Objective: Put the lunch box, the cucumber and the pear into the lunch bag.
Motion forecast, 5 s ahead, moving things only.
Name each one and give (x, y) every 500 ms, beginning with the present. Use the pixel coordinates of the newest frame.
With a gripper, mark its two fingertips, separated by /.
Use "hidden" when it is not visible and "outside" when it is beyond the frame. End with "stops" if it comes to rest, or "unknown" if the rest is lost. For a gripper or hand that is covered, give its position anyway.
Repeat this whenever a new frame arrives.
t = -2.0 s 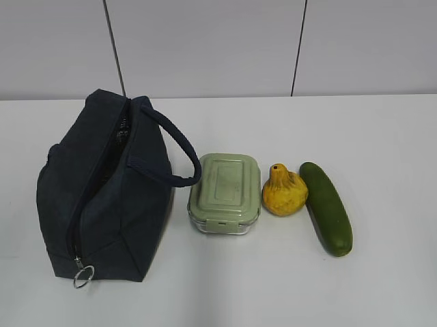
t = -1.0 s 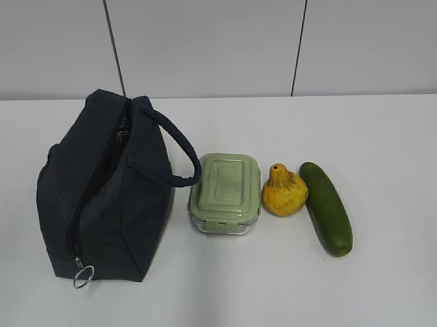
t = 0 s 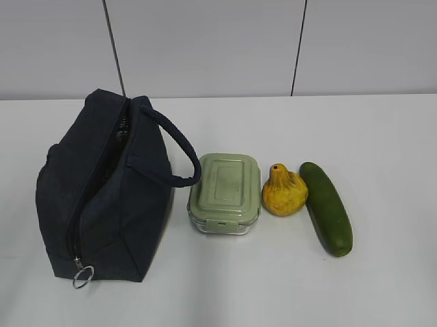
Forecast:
green cucumber: (327, 208) (327, 208) (327, 208) (327, 208) (327, 208) (328, 207) (330, 203) (330, 195) (317, 154) (237, 101) (126, 65)
robot's left gripper: outside outside (8, 175)/(32, 176) (16, 163)/(41, 163) (19, 160)/(44, 160) (19, 157)/(44, 157) (19, 156)/(44, 156) (18, 168)/(42, 169) (34, 187)/(55, 188) (55, 194)/(56, 194) (61, 189)/(61, 189)
robot's right gripper: outside outside (401, 199)/(433, 199) (352, 192)/(379, 191) (330, 213)/(363, 213) (318, 218)/(349, 219) (314, 235)/(339, 233) (329, 221)/(352, 218) (330, 172)/(353, 170) (242, 150)/(265, 147) (113, 107)/(143, 107)

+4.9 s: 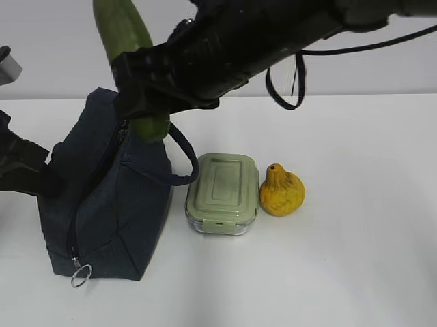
dark blue lunch bag: (108, 188) (109, 187) (111, 187) (114, 185) (116, 183) (114, 183) (111, 185) stops
green cucumber: (132, 64) (94, 71) (104, 119) (126, 138) (137, 151) (131, 165) hidden hidden hidden hidden hidden
robot's right gripper: (124, 106)/(154, 105) (77, 103)/(107, 108) (95, 153)/(122, 151) (139, 184)/(165, 177) (127, 184)/(162, 174) (110, 171)/(152, 160) (151, 108)/(189, 92) (191, 102)/(222, 86) (252, 100)/(281, 94) (270, 157)/(298, 148) (266, 173)/(292, 165)

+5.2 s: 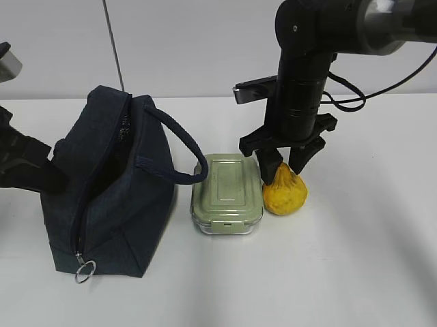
yellow pear: (285, 191) (288, 169) (250, 138) (179, 118) (109, 110) (127, 157) hidden hidden hidden hidden hidden
robot's right gripper: (266, 179)/(291, 170) (280, 175)/(292, 170) (263, 112)/(277, 109) (161, 74)/(178, 69) (114, 87)/(131, 84) (131, 138)/(145, 133) (127, 143)/(155, 131) (200, 80)/(228, 76) (244, 151)/(268, 159) (250, 154)/(267, 167) (245, 177)/(264, 190)

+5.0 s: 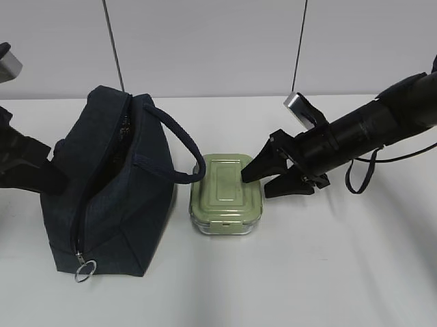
green-lidded lunch box: (227, 194) (227, 194) (227, 194) (227, 194) (227, 194) (227, 195) (227, 197) (237, 187) (255, 131) (208, 95) (149, 92)
robot's right gripper: (245, 177)/(264, 190) (241, 179)/(260, 194) (241, 177)/(259, 192) (240, 178)/(258, 193) (240, 182)/(258, 197) (241, 183)/(253, 194) (241, 184)/(252, 194) (250, 174)/(261, 184) (274, 124)/(284, 137) (229, 66)/(240, 82) (161, 66)/(183, 79)

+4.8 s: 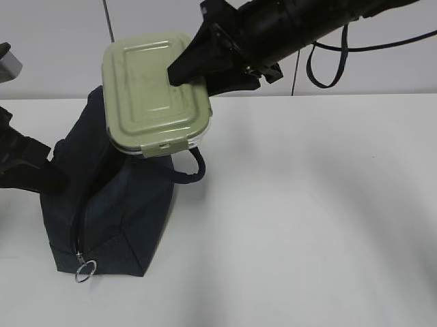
green-lidded lunch box: (156, 95) (141, 89) (140, 106) (104, 93) (151, 144) (135, 162) (121, 173) (118, 177) stops
yellow pear: hidden hidden hidden hidden (115, 222) (109, 222) (103, 224) hidden hidden hidden hidden
robot's right gripper: (178, 73)/(197, 85) (158, 69)/(181, 82) (155, 86)/(180, 97) (118, 71)/(146, 82) (159, 131)/(184, 132) (141, 145)/(165, 149) (112, 145)/(141, 148) (99, 116)/(135, 118) (122, 75)/(160, 73) (146, 99)/(181, 94) (133, 143)/(166, 140)

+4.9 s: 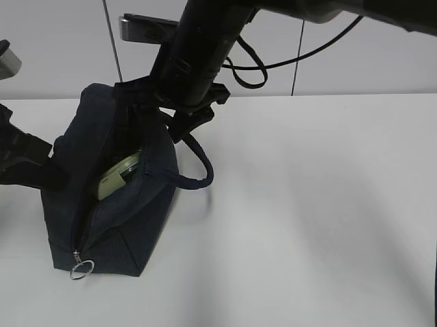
dark blue lunch bag: (111, 183) (115, 181) (166, 173) (225, 178) (230, 183) stops
green-lidded lunch box: (119, 178) (128, 179) (176, 172) (234, 176) stops
robot's left gripper: (63, 183)/(63, 183) (63, 182)/(63, 182) (98, 167)/(98, 167) (172, 172)/(172, 172) (159, 152)/(180, 153) (122, 137)/(145, 140) (73, 159)/(96, 168) (72, 166)/(94, 175) (74, 171)/(94, 179) stops
robot's right gripper: (136, 138)/(170, 135) (172, 150)/(173, 149) (231, 154)/(232, 154) (274, 152)/(276, 151) (243, 147)/(275, 139) (272, 132)/(307, 121) (288, 201)/(319, 181) (252, 278)/(273, 252) (245, 288)/(258, 266) (268, 268)/(284, 248) (268, 266)/(284, 246)

